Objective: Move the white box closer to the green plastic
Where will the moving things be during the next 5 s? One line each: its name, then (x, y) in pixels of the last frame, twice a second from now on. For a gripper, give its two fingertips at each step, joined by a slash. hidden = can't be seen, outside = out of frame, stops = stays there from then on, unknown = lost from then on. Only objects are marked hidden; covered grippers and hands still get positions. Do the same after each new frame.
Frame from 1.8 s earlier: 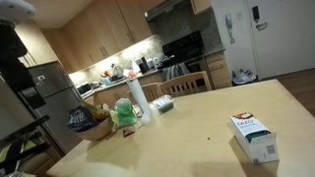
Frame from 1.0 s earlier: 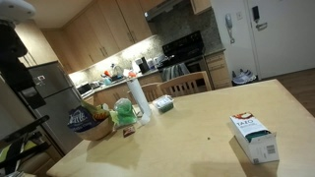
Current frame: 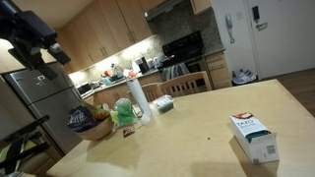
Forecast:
gripper: (67, 62)/(55, 77) (94, 44)/(79, 57) (125, 44)/(109, 55) (157, 27)/(143, 42) (157, 31)/(142, 46) (180, 26)/(165, 52) (219, 34)/(200, 63) (237, 61)/(213, 83) (238, 68)/(213, 87) (218, 83)/(196, 96) (225, 105)/(201, 113)

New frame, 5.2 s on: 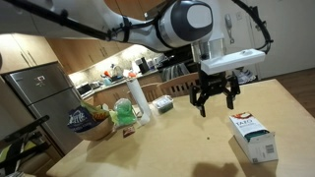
white Tazo tea box: (254, 138) (254, 138) (254, 138) (254, 138) (254, 138) (254, 138) (254, 138) (254, 138) (252, 138) (247, 136) (230, 125)
gripper: (230, 109)/(205, 116) (245, 107)/(217, 114) (259, 111)/(229, 117) (256, 113)/(227, 120) (255, 114)/(226, 121) (253, 116)/(225, 123) (256, 119)/(228, 126) (263, 119)/(235, 126) (259, 130)/(231, 135) (252, 130)/(234, 134) (236, 110)/(225, 115)

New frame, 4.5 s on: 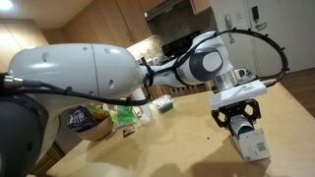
white Tazo tea box: (248, 137) (231, 126) (215, 115) (200, 109) (198, 108) (184, 103) (179, 99) (180, 98) (182, 98) (179, 99) (166, 106)
gripper: (253, 131)/(234, 135) (238, 111)/(227, 116) (214, 104)/(206, 109) (199, 106)/(193, 111) (199, 106)/(193, 112) (189, 103)/(184, 109) (172, 95)/(168, 101) (172, 88)/(170, 93) (180, 93)/(179, 98) (180, 95)/(178, 100) (167, 103)/(166, 107)

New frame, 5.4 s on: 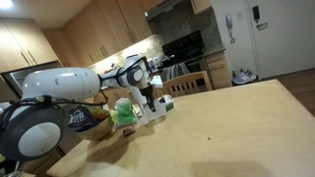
white Tazo tea box: (153, 112) (149, 116) (147, 119) stops
gripper: (154, 107)/(154, 111) (145, 115)/(146, 119) (145, 115)/(146, 119) (145, 110)/(147, 117) (147, 100)/(150, 107) (152, 92)/(154, 95) (147, 90)/(147, 90) (144, 89)/(144, 89) (146, 92)/(146, 92) stops

